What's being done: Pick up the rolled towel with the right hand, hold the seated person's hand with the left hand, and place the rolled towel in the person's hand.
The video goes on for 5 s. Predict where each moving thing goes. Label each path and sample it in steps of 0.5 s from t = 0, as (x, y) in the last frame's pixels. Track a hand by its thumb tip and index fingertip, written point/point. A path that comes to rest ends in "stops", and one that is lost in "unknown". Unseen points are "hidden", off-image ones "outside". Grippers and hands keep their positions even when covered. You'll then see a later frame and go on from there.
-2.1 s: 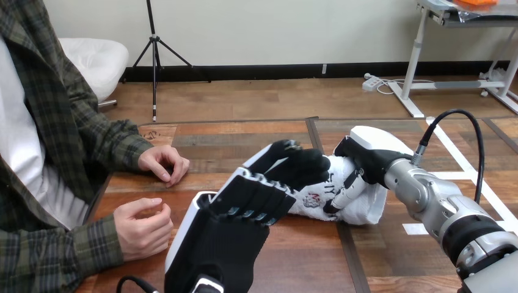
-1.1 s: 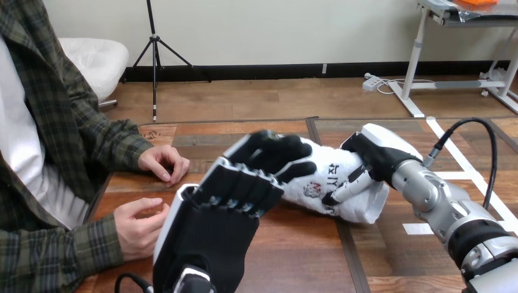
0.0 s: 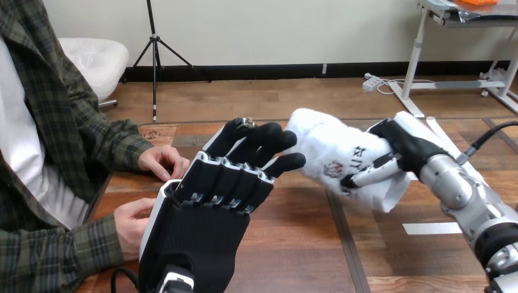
rolled white towel: (346, 160) (355, 154) (358, 149) (355, 149) (351, 146) (349, 142) (347, 138) (353, 125) (365, 107) (381, 88) (396, 72)
left robot hand: (202, 292)/(247, 124) (206, 292)/(248, 125) (234, 292)/(250, 129) (252, 289)/(215, 125) (221, 263)/(163, 127) (206, 255)/(146, 130) (197, 255)/(150, 142) (190, 255)/(148, 152) (185, 257)/(150, 156) (178, 263)/(154, 161) (168, 271)/(154, 171)
right robot hand: (343, 183)/(356, 143) (351, 176)/(366, 137) (354, 173)/(369, 134) (350, 174)/(367, 134) (346, 173)/(364, 132) (342, 169)/(362, 128) (342, 167)/(361, 125) (347, 158)/(369, 113) (357, 143)/(384, 96) (371, 127)/(401, 78) (388, 110)/(419, 60)

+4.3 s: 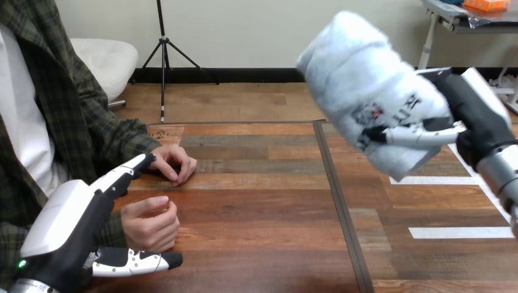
rolled white towel: (375, 95) (390, 79) (405, 63) (421, 47) (429, 48) (437, 50) (444, 51) (450, 52) (456, 53) (463, 51) (465, 51)
left robot hand: (181, 259)/(154, 157) (172, 268)/(154, 167) (163, 277)/(154, 177) (154, 286)/(154, 187) (145, 281)/(143, 186) (136, 277)/(133, 185) (130, 275)/(127, 189) (125, 274)/(121, 195) (119, 272)/(115, 201) (117, 269)/(112, 208) (117, 268)/(110, 209)
right robot hand: (364, 134)/(394, 85) (381, 117)/(412, 67) (398, 100)/(429, 49) (414, 83)/(447, 32) (420, 87)/(454, 33) (425, 91)/(462, 35) (431, 93)/(468, 36) (437, 95)/(474, 37) (443, 96)/(480, 38) (450, 94)/(487, 36) (451, 93)/(489, 35)

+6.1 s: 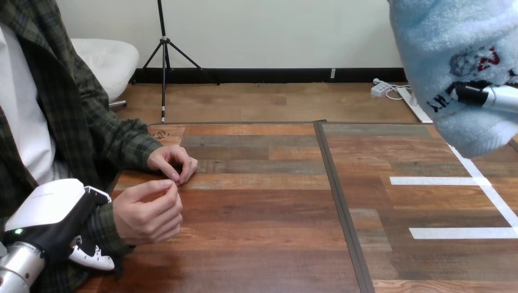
rolled white towel: (468, 49) (456, 55) (437, 67) (417, 76) (397, 84) (376, 92) (352, 100) (342, 117) (335, 141) (321, 161) (301, 174)
left robot hand: (120, 268)/(108, 208) (123, 260)/(110, 201) (126, 252)/(110, 193) (130, 247)/(111, 189) (136, 244)/(118, 186) (144, 241)/(125, 184) (156, 235)/(136, 178) (175, 229)/(153, 169) (190, 226)/(168, 165) (200, 227)/(178, 165) (206, 230)/(185, 167)
right robot hand: (453, 92)/(490, 34) (443, 98)/(480, 38) (426, 108)/(463, 47) (411, 117)/(445, 54) (391, 126)/(424, 65) (371, 137)/(403, 77) (349, 148)/(380, 88) (342, 162)/(368, 105) (335, 183)/(358, 127) (324, 200)/(343, 145) (306, 211)/(323, 156)
human hand on the left: (171, 184)/(175, 186) (170, 175)/(175, 177) (167, 165)/(172, 167) (167, 159)/(172, 161) (171, 157)/(183, 162) (176, 155)/(196, 164) (184, 146)/(214, 161) (201, 133)/(232, 159) (217, 126)/(248, 155) (227, 125)/(259, 152) (235, 129)/(267, 148)

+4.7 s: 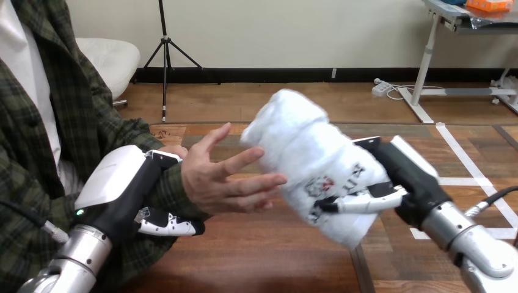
rolled white towel: (314, 167) (293, 177) (277, 182) (264, 180) (252, 174) (251, 173) (249, 171) (248, 168) (249, 165) (248, 163) (249, 174)
left robot hand: (203, 228)/(181, 166) (208, 231)/(187, 168) (210, 231)/(187, 168) (206, 227)/(181, 163) (200, 221)/(172, 157) (200, 219)/(171, 156) (200, 218)/(171, 154) (205, 215)/(172, 144) (213, 212)/(176, 129) (218, 208)/(178, 112) (220, 206)/(179, 113)
right robot hand: (318, 205)/(337, 150) (298, 214)/(314, 159) (281, 220)/(297, 164) (267, 218)/(284, 161) (252, 212)/(270, 156) (250, 211)/(268, 155) (248, 211)/(267, 154) (246, 201)/(265, 149) (248, 187)/(266, 138) (253, 176)/(270, 125) (257, 169)/(266, 117)
human hand on the left: (230, 125)/(263, 151) (231, 132)/(265, 144) (223, 134)/(253, 137) (212, 128)/(234, 136) (197, 120)/(218, 129) (196, 118)/(216, 129) (195, 117)/(217, 128) (194, 114)/(218, 124) (194, 111)/(220, 121) (193, 108)/(223, 118) (197, 113)/(221, 125)

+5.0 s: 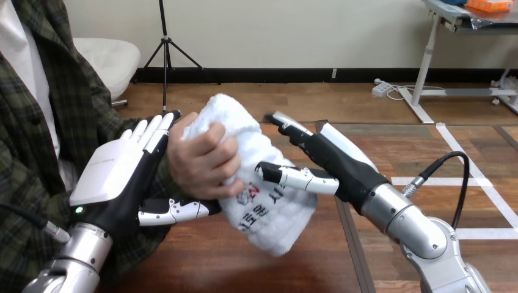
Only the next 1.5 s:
right robot hand: (257, 169)/(266, 117) (270, 159)/(280, 103) (283, 162)/(291, 105) (294, 167)/(299, 109)
human hand on the left: (197, 113)/(221, 125) (194, 113)/(223, 119) (199, 125)/(234, 133) (205, 138)/(245, 147)

